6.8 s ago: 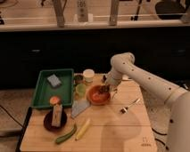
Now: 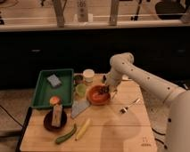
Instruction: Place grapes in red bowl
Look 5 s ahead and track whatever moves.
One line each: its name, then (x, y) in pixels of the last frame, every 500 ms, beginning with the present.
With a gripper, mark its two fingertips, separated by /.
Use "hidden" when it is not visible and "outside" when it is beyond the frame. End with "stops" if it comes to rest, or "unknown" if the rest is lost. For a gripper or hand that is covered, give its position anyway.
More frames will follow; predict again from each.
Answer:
dark grape bunch: (104, 90) (104, 90) (104, 90) (104, 89) (104, 89) (104, 89) (104, 90) (105, 93) (105, 94) stops
robot's right gripper: (106, 91)/(105, 90) (106, 91)/(105, 90) (106, 91)/(105, 89) (106, 90)/(105, 89) (106, 91)/(105, 89) (106, 91)/(105, 89) (110, 95)/(101, 85) (111, 96)/(98, 83) stops

